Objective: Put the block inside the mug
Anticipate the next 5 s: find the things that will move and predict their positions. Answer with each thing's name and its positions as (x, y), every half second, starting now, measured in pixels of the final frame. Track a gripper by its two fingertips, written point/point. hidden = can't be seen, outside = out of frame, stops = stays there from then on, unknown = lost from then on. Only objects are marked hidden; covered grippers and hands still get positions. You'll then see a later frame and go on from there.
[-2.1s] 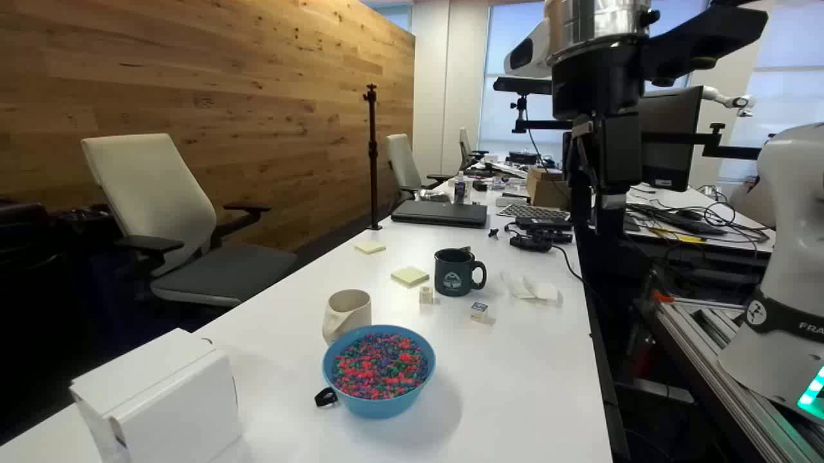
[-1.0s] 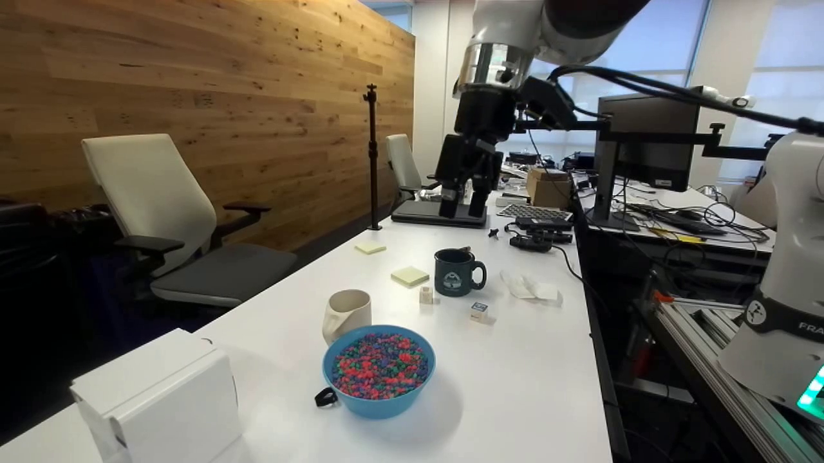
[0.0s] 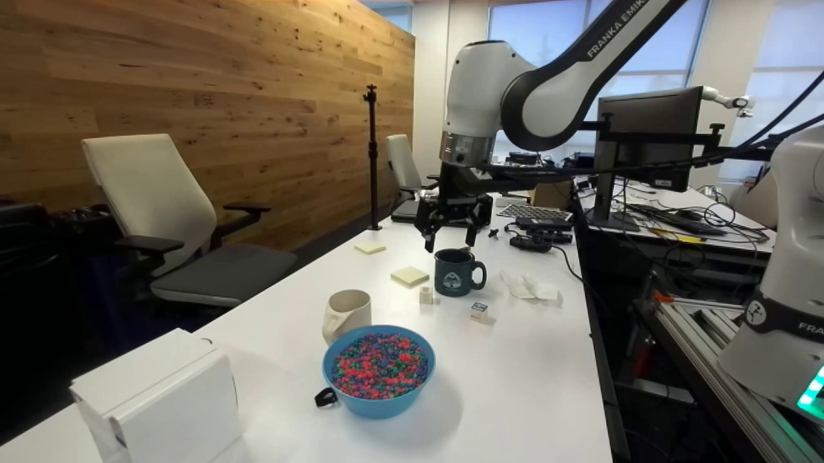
gripper: (467, 245)/(430, 250) (459, 247)/(420, 253) (467, 254)/(434, 266) (465, 271)/(446, 292) (457, 284)/(440, 306) (462, 280)/(444, 300) (468, 282)/(451, 304) (479, 287)/(463, 311) (482, 283)/(465, 306) (480, 284)/(462, 306) (484, 289)/(466, 311)

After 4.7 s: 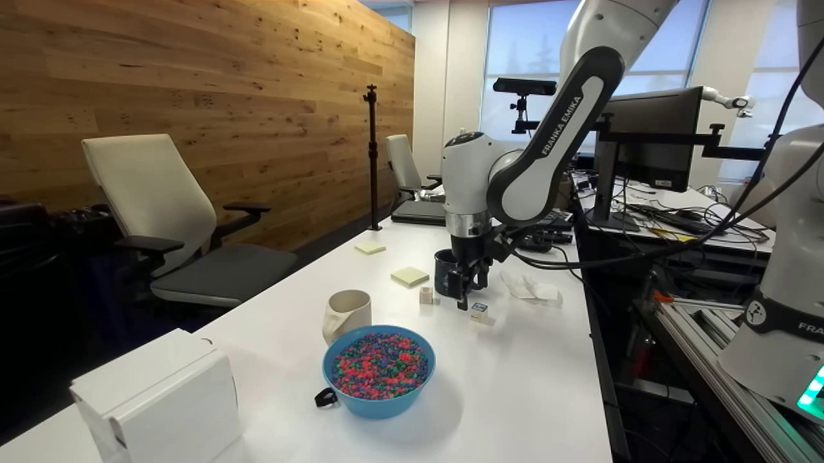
small wooden block with blue print: (479, 311) (479, 311) (479, 311) (479, 311) (479, 311) (479, 311) (478, 312) (470, 302) (467, 284) (471, 265) (475, 246)
gripper: (481, 286)/(463, 307) (487, 290)/(468, 312) (488, 292)/(470, 314) (486, 294)/(468, 316) (486, 296)/(469, 319) (485, 300)/(471, 319) (481, 307)/(475, 316) (478, 304)/(471, 313) (461, 278)/(454, 287) (464, 261)/(455, 268) (478, 242)/(467, 247)

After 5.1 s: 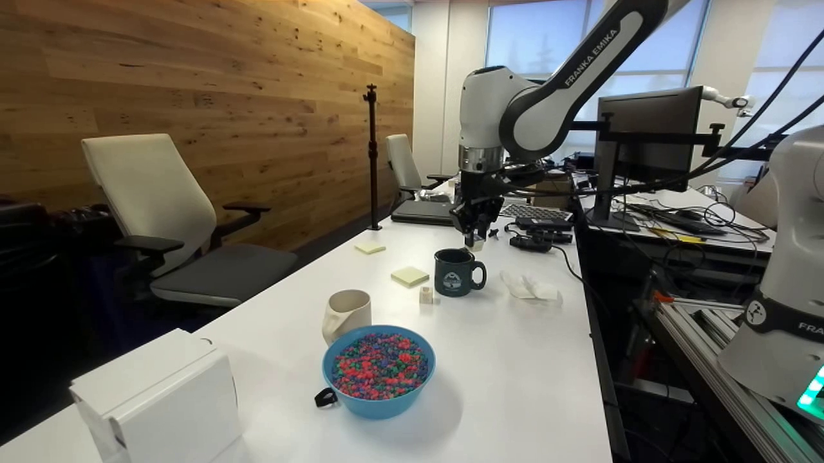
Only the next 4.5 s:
small wooden block with blue print: (475, 243) (473, 246) (470, 249) (463, 252) (458, 254) hidden hidden hidden hidden hidden
gripper: (480, 240)/(469, 244) (483, 238)/(471, 241) (476, 245)/(464, 249) (468, 247)/(456, 251) (463, 250)/(451, 253) (460, 250)/(447, 253) (465, 243)/(436, 249) (460, 241)/(428, 248) (456, 256)/(424, 269) (459, 257)/(429, 271)

